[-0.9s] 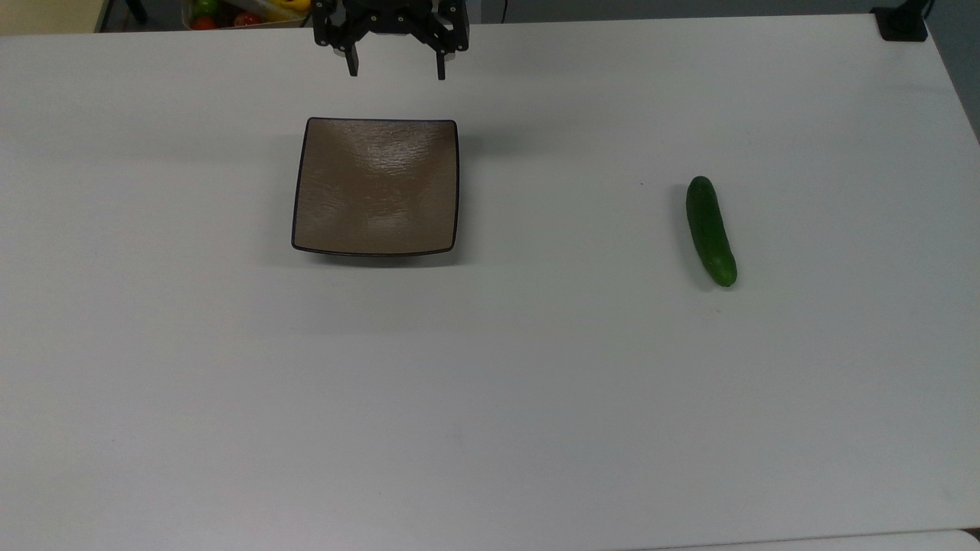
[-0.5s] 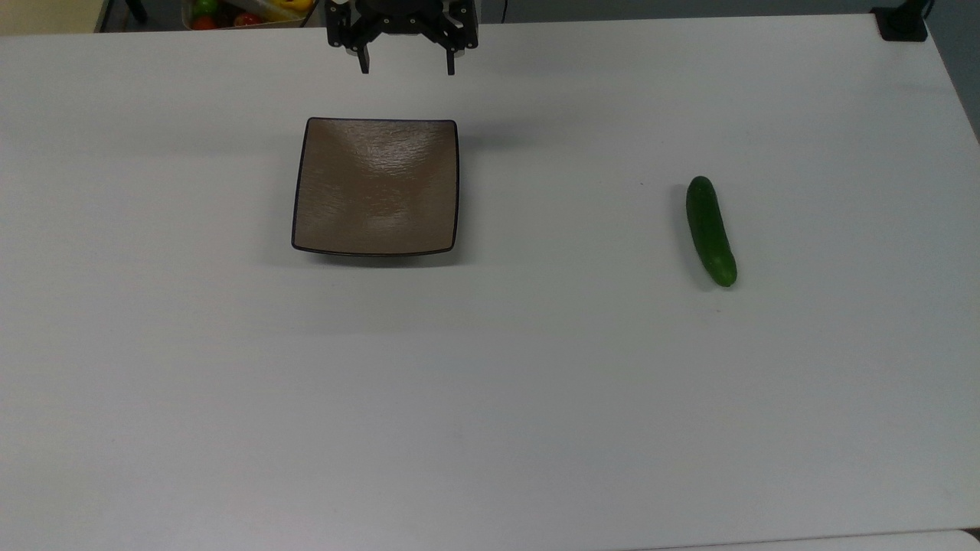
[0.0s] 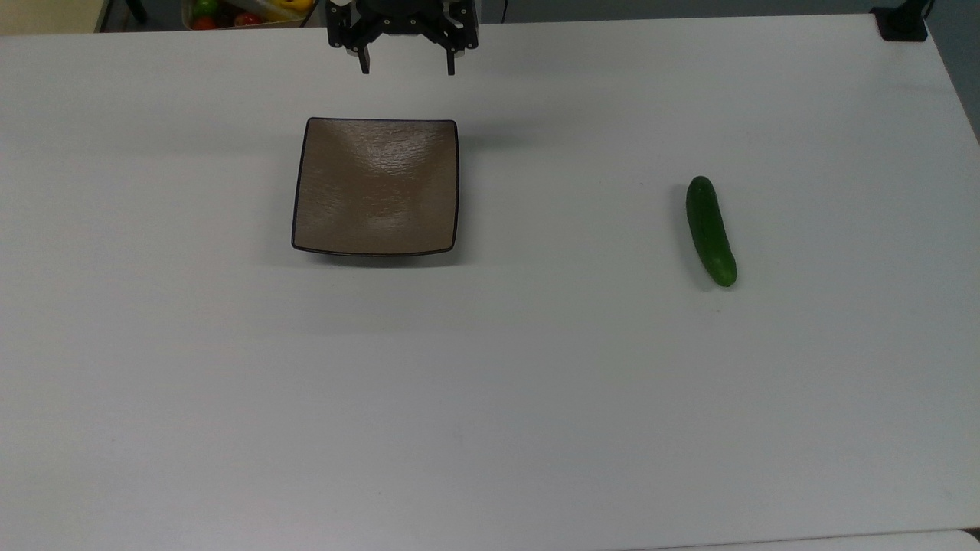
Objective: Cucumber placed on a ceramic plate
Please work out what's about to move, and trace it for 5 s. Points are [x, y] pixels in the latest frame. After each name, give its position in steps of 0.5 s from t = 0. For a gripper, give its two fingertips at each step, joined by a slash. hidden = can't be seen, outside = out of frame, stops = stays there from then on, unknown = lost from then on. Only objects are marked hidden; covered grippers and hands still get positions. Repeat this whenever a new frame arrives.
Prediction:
green cucumber: [710, 231] [710, 231] [710, 231] [710, 231] [710, 231] [710, 231] [713, 233] [691, 222] [592, 179] [458, 140] [393, 147]
gripper: [370, 67]/[447, 69] [386, 88]/[464, 87] [521, 103]/[601, 99] [622, 155]/[697, 152] [657, 192]/[724, 191] [675, 222]/[738, 224] [699, 234]/[726, 236] [681, 227]/[709, 226] [583, 180]/[611, 174] [434, 132]/[465, 124] [363, 133]/[393, 126]

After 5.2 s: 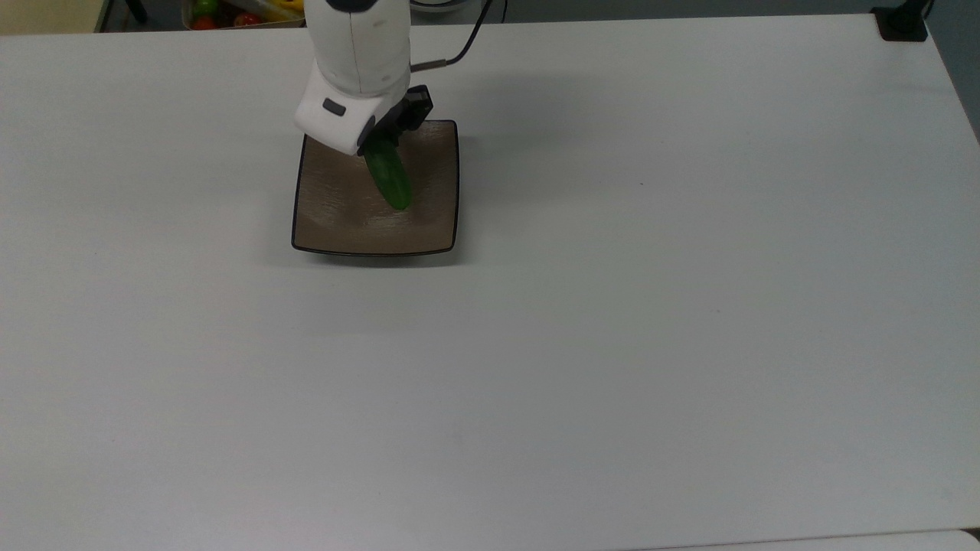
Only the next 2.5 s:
green cucumber: [380, 158] [371, 189] [383, 184] [374, 187] stops
gripper: [361, 146]/[391, 139] [351, 156]/[402, 143] [343, 128]/[413, 118] [354, 59]/[433, 57] [338, 47]/[421, 51] [331, 52]/[413, 50]

